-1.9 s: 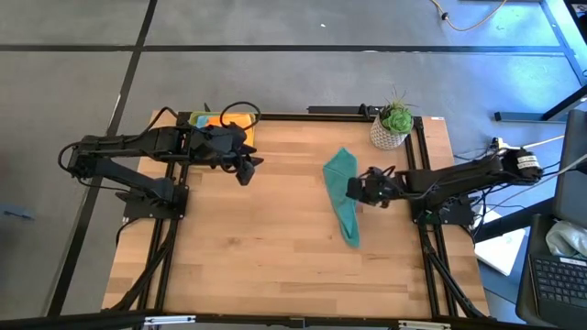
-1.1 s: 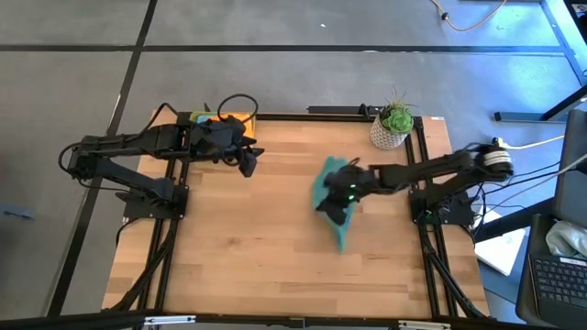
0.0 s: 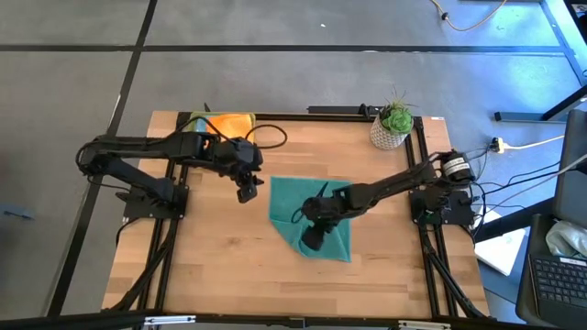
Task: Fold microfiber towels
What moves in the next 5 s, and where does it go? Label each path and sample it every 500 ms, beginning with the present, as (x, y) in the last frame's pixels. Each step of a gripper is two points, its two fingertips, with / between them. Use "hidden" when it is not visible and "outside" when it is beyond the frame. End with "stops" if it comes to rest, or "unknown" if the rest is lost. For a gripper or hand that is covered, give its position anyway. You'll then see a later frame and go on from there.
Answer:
robot's left gripper: (260, 170)/(263, 181) (259, 173)/(261, 185) (268, 178)/(267, 191) (294, 221)/(286, 229) (298, 221)/(291, 230) (299, 219)/(293, 228) (298, 223)/(293, 233) (298, 223)/(294, 233) (298, 223)/(296, 229) (303, 232)/(303, 232) (303, 241)/(297, 244)
robot's right gripper: (307, 239)/(311, 232) (300, 230)/(306, 229) (339, 251)/(343, 245) (360, 279)/(361, 269) (348, 271)/(349, 260) (350, 265)/(353, 255) (347, 265)/(349, 256) (344, 259)/(347, 249) (351, 264)/(354, 256) (351, 265)/(354, 257) (354, 269)/(356, 261)

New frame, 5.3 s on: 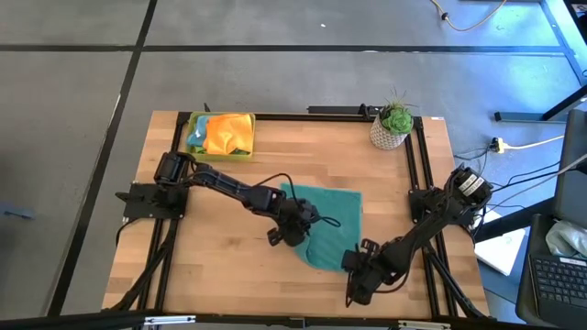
robot's left gripper: (308, 236)/(302, 239) (308, 242)/(302, 246) (309, 235)/(304, 241) (308, 234)/(303, 240) (307, 235)/(302, 241) (305, 230)/(300, 236) (304, 238)/(298, 243) (303, 245)/(297, 249) (312, 242)/(306, 247) (307, 244)/(301, 248) (296, 227)/(290, 232)
robot's right gripper: (352, 276)/(355, 268) (353, 277)/(355, 268) (362, 275)/(363, 267) (355, 278)/(356, 270) (348, 283)/(349, 275) (348, 276)/(348, 275) (346, 273)/(346, 273) (343, 270)/(343, 270) (341, 272)/(341, 272) (342, 272)/(342, 272) (345, 267)/(345, 267)

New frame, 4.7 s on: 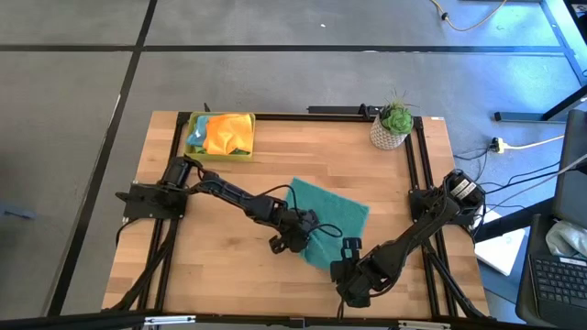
teal microfiber towel: (324, 225) (314, 216) (315, 217) (313, 217) (313, 217) (308, 221) (302, 225) (302, 225) (302, 225) stops
robot's left gripper: (308, 239)/(302, 243) (286, 225)/(281, 230) (278, 219)/(273, 225) (264, 233)/(260, 239) (265, 235)/(261, 241) (263, 239)/(262, 240) (247, 242)/(247, 242) (248, 220)/(248, 220) (259, 208)/(259, 208) (261, 199)/(261, 199) (265, 195)/(264, 196)
robot's right gripper: (342, 272)/(342, 272) (343, 264)/(343, 264) (342, 260)/(342, 260) (341, 260)/(341, 260) (341, 259)/(341, 259) (341, 260)/(341, 259) (345, 259)/(345, 259) (340, 231)/(340, 231) (343, 218)/(343, 218) (343, 214)/(343, 214) (340, 211)/(341, 209)

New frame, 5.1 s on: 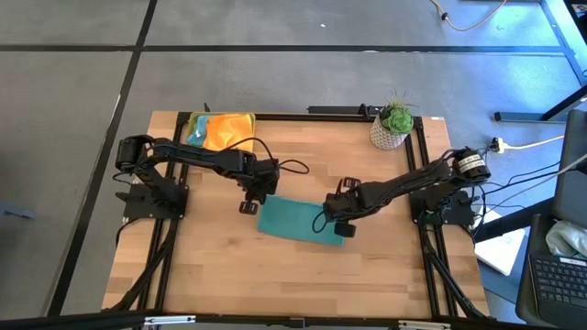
teal microfiber towel: (301, 220) (301, 220) (301, 220) (301, 220) (301, 219) (303, 212) (306, 206) stops
robot's left gripper: (263, 195)/(262, 197) (252, 198)/(252, 202) (260, 218)/(258, 221) (252, 227)/(250, 230) (260, 221)/(260, 224) (272, 220)/(272, 223) (267, 234)/(268, 236) (270, 213)/(270, 215) (272, 203)/(272, 205) (267, 210)/(267, 211) (266, 212)/(266, 212)
robot's right gripper: (339, 209)/(340, 206) (345, 207)/(347, 200) (312, 203)/(315, 198) (317, 227)/(323, 223) (324, 226)/(329, 221) (328, 216)/(332, 210) (330, 202)/(333, 195) (312, 208)/(314, 201) (279, 232)/(281, 223) (269, 237)/(270, 227) (271, 238)/(272, 223)

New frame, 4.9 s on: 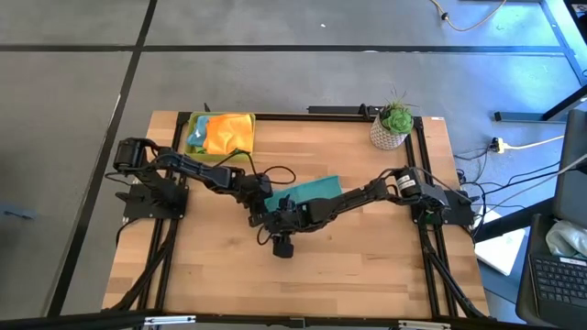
teal microfiber towel: (304, 202) (303, 204) (299, 209) (291, 226) stops
robot's left gripper: (267, 211)/(267, 211) (266, 212)/(266, 212) (260, 218)/(260, 218) (246, 226)/(246, 227) (240, 244)/(235, 251) (249, 253)/(243, 265) (258, 246)/(254, 258) (260, 240)/(257, 252) (259, 240)/(257, 252) (261, 237)/(260, 247) (259, 248)/(259, 250)
robot's right gripper: (270, 237)/(272, 222) (272, 238)/(273, 227) (274, 240)/(274, 239) (273, 258)/(273, 257) (276, 249)/(276, 248) (274, 246)/(275, 245) (275, 245)/(275, 245) (275, 244)/(275, 243) stops

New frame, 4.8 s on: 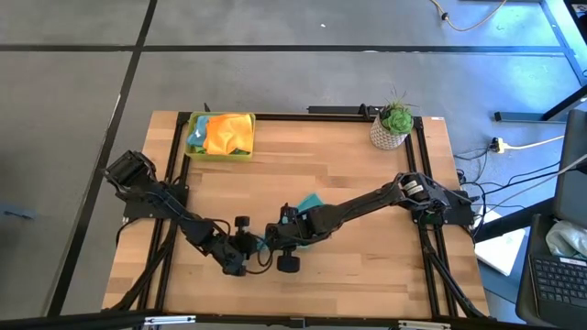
teal microfiber towel: (291, 226) (297, 226) (303, 225) (308, 224) (312, 223) (314, 225) (315, 224) (315, 220) (312, 214) (308, 210) (305, 207)
robot's left gripper: (260, 243)/(260, 248) (262, 253)/(262, 253) (266, 246)/(266, 246) (276, 239)/(276, 239) (285, 229)/(285, 229) (298, 216)/(298, 216) (301, 209)/(301, 209) (301, 207)/(301, 207) (299, 195)/(299, 195) (296, 188)/(296, 190) (293, 184)/(293, 188)
robot's right gripper: (276, 242)/(276, 242) (279, 244)/(279, 242) (291, 242)/(291, 241) (308, 242)/(308, 242) (323, 236)/(323, 235) (334, 224)/(334, 224) (333, 224)/(334, 224) (335, 217)/(335, 216) (332, 215)/(336, 212) (330, 220)/(337, 215) (324, 221)/(331, 219)

